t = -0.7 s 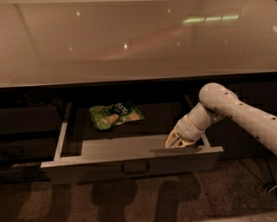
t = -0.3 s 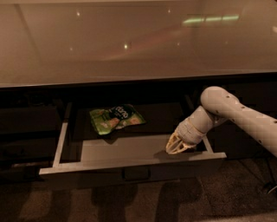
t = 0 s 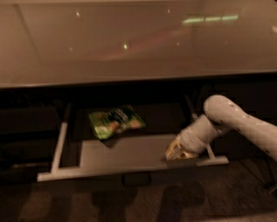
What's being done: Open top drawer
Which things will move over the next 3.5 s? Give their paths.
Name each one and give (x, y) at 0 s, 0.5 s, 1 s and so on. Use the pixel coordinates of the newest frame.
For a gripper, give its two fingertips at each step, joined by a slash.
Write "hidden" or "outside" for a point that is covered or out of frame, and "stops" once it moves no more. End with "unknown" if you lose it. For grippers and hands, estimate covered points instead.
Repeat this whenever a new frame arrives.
gray drawer with black handle: (131, 145) (131, 149) (132, 156) (132, 163) (133, 165) stops
green chip bag: (115, 122) (115, 124) (116, 132) (116, 140) (116, 142) stops
robot gripper: (166, 157)/(169, 160) (159, 144)/(179, 163) (158, 141)/(187, 173) (160, 144)/(194, 184) (162, 150)/(198, 190) (163, 154)/(200, 193) (162, 150)/(196, 190) (161, 146)/(192, 186)

